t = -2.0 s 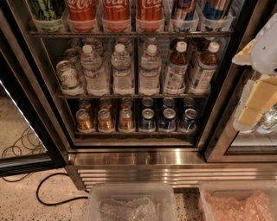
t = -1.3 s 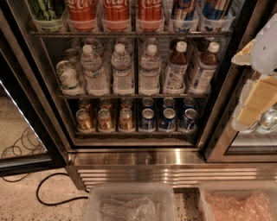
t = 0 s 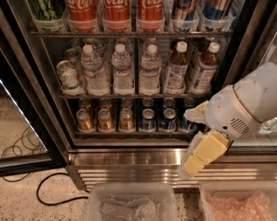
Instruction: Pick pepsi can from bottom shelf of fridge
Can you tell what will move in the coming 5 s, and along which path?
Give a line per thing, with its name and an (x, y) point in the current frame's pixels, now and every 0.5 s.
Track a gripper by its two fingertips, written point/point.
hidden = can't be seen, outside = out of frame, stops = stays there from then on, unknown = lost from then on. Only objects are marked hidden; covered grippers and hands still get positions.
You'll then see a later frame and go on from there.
robot gripper: (183, 176)/(185, 114) (174, 180)/(180, 121) (145, 193)/(164, 139) (124, 213)/(147, 166) (123, 213)/(149, 174) (125, 204)/(152, 171) (123, 191)/(149, 161) (119, 192)/(145, 162) (116, 194)/(141, 162) (118, 191)/(143, 160) (123, 180)/(149, 155)

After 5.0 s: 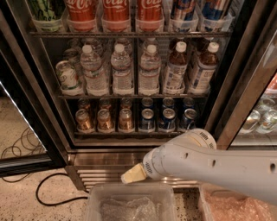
robot gripper: (123, 180)/(149, 155) (127, 172)/(151, 148) (131, 169)/(153, 145) (134, 166)/(156, 143) (134, 160)/(158, 142) (134, 159)/(159, 141) (136, 153)/(164, 139) (171, 128)/(207, 126) (198, 118)/(244, 126) (188, 120)/(238, 121) (189, 122)/(238, 122)

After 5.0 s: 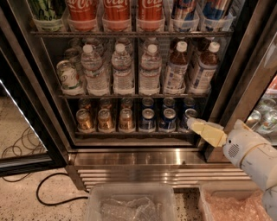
robot gripper: (189, 122)/(238, 122) (184, 137)/(234, 131) (172, 148)/(220, 138) (158, 152)/(206, 139) (147, 152)/(196, 136) (145, 149)/(193, 134) (143, 145)/(191, 133) (143, 142)/(189, 131) (145, 140)/(191, 131) (151, 142)/(195, 134) (152, 143)/(195, 136)

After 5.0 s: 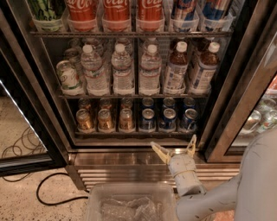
robot gripper: (152, 143)/(195, 136) (147, 142)/(189, 134) (142, 140)/(183, 133) (143, 136)/(182, 131) (148, 133)/(177, 129) (156, 129)/(172, 127) (158, 126)/(174, 124) (159, 124)/(178, 122) (160, 121)/(182, 119) (159, 118)/(181, 116) (158, 116)/(178, 114)

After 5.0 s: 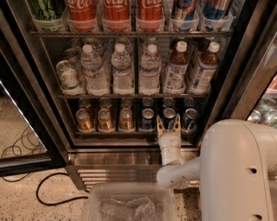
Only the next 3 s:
blue Pepsi can: (168, 119) (167, 119) (167, 119) (167, 118) (168, 117) (172, 114) (174, 115)
robot gripper: (158, 116)/(178, 114) (157, 115)/(176, 114) (157, 115)/(176, 114) (158, 115)/(176, 113) (159, 113)/(178, 112) (163, 110)/(182, 109) (164, 111)/(185, 110)

